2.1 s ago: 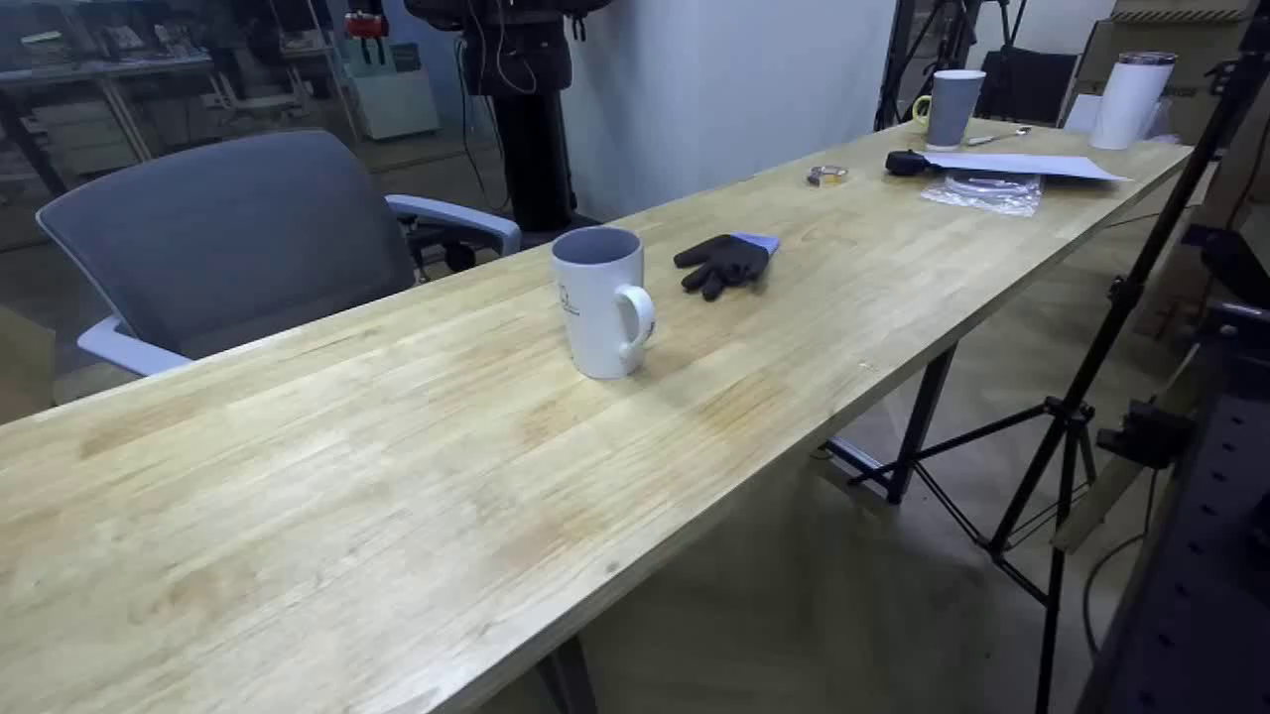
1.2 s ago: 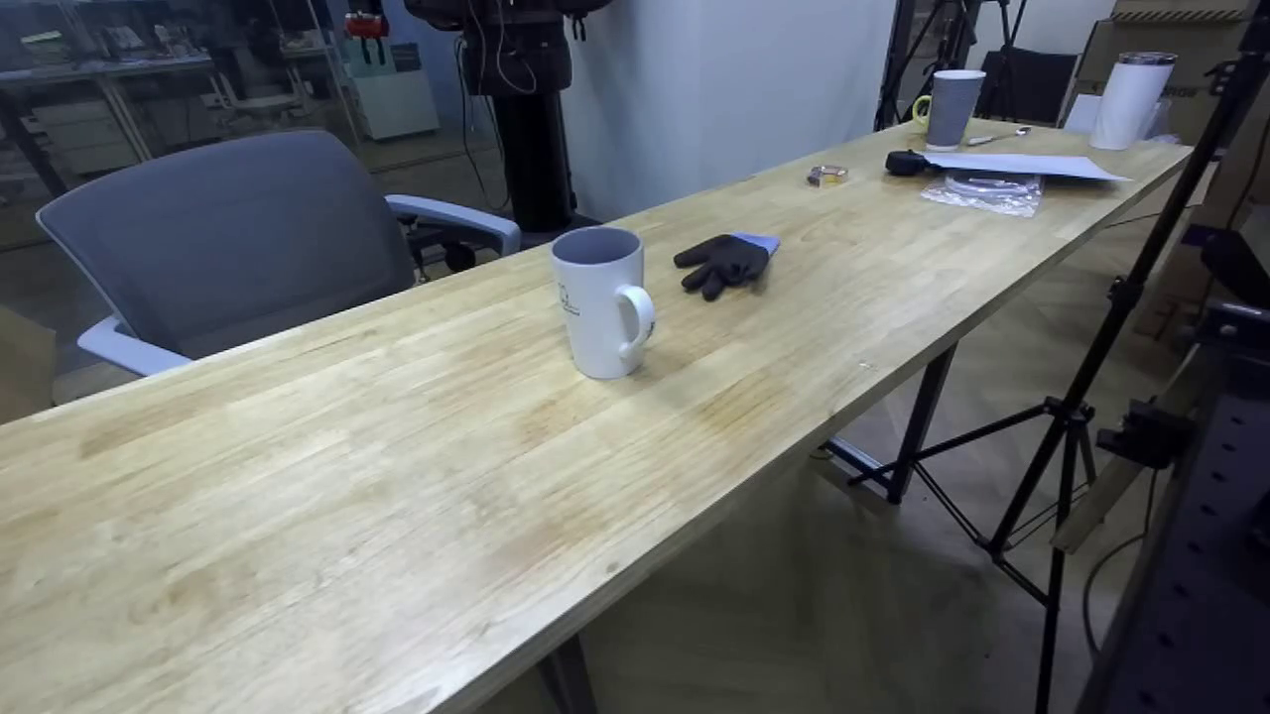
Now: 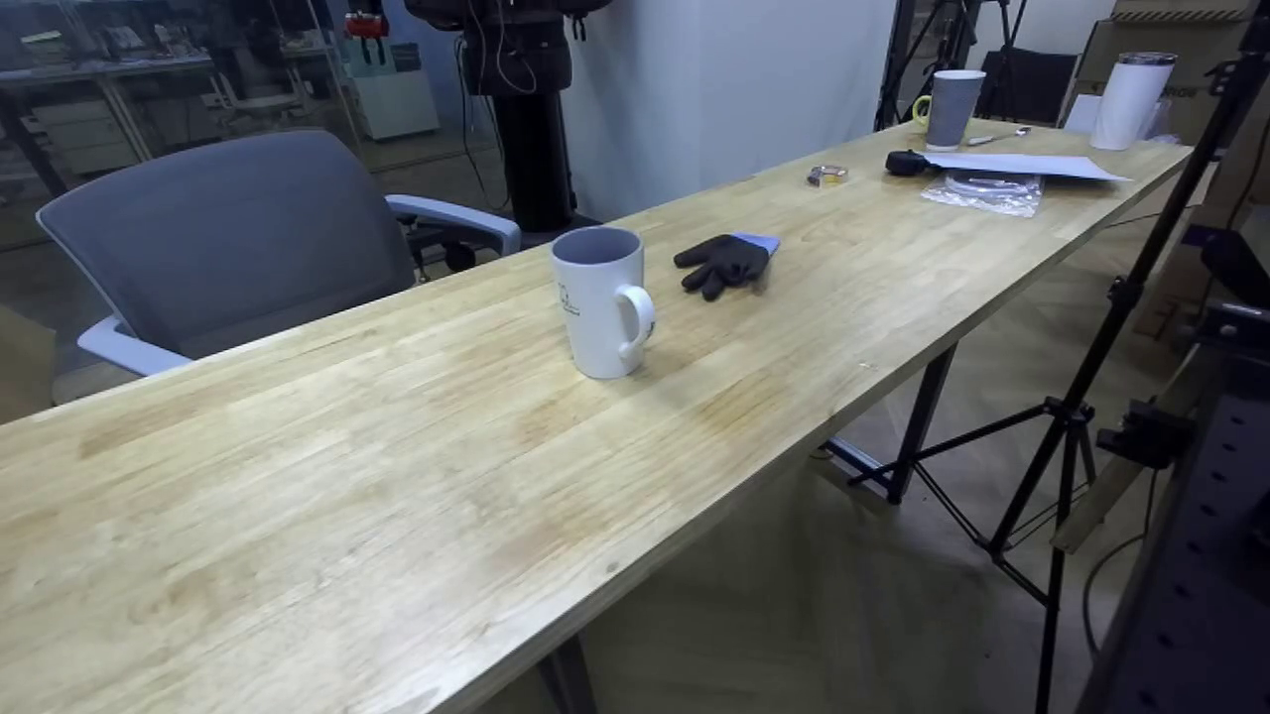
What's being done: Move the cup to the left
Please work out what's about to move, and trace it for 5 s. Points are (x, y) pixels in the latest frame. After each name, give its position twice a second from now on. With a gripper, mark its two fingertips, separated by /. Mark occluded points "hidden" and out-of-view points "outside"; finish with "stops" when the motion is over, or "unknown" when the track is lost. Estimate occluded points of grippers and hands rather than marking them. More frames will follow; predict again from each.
gripper: outside outside outside outside outside (583, 50)/(486, 56) (566, 141)/(478, 165) (559, 171)/(475, 200) (578, 202)/(500, 235) (600, 231)/(528, 268) (600, 249)/(533, 291)

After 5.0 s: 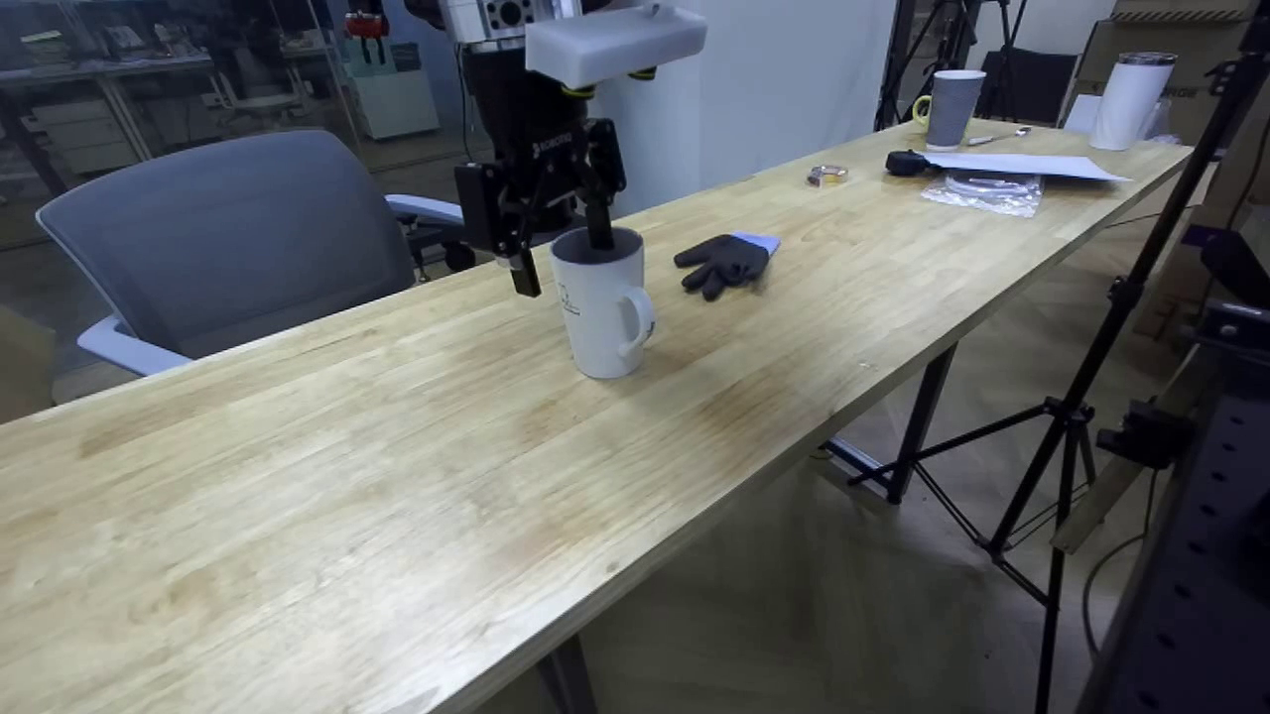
white mug with dark interior: (603, 301) (603, 301) (613, 305) (647, 307) (649, 294) (649, 279) (606, 228) (546, 192) (492, 196) (464, 246) (449, 281)
gripper: (600, 249)/(533, 291) (611, 265)/(546, 309) (630, 273)/(570, 319) (645, 293)/(607, 326) (645, 325)/(634, 336) (632, 306)/(627, 311) (583, 253)/(578, 257) (524, 212)/(518, 215) (465, 220)/(457, 223) (438, 268)/(430, 272) (421, 311)/(414, 315)

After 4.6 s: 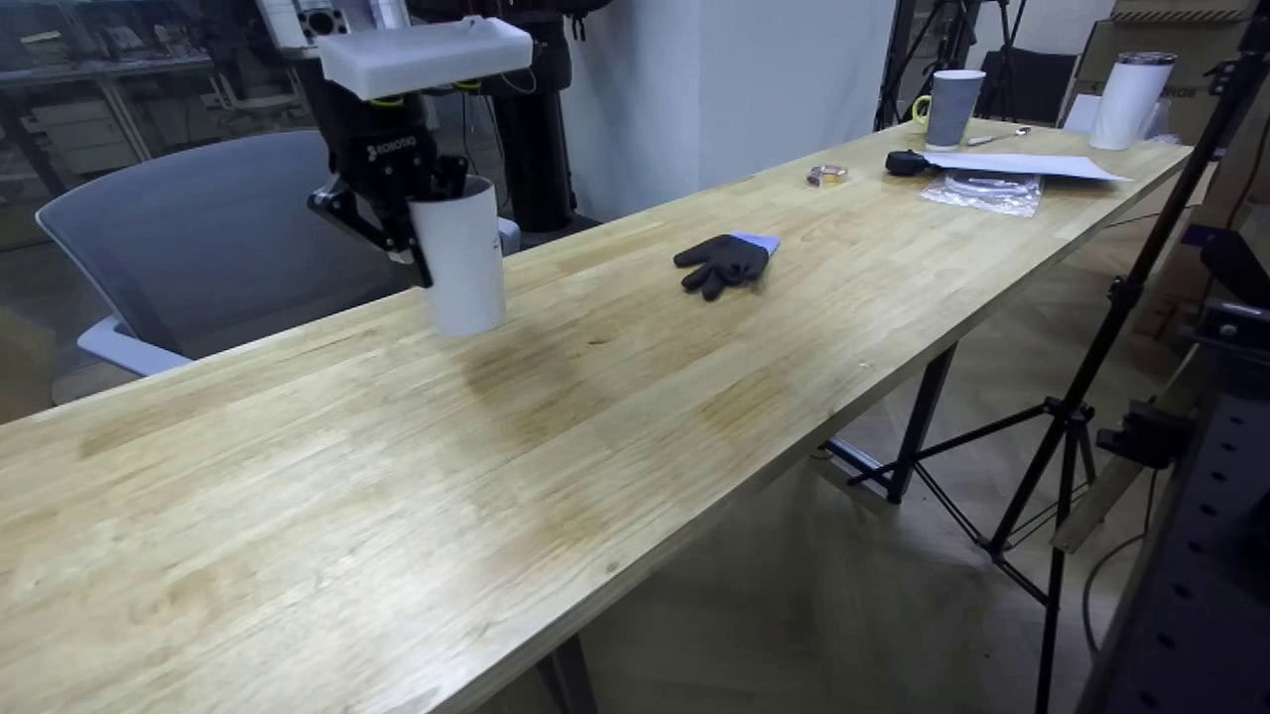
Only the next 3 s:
white mug with dark interior: (458, 256) (447, 287) stops
gripper: (433, 279)/(425, 283) (423, 314)/(416, 319) (429, 323)/(423, 328) (430, 323)/(424, 328) (452, 296)/(415, 324) (461, 257)/(396, 308) (455, 233)/(388, 284)

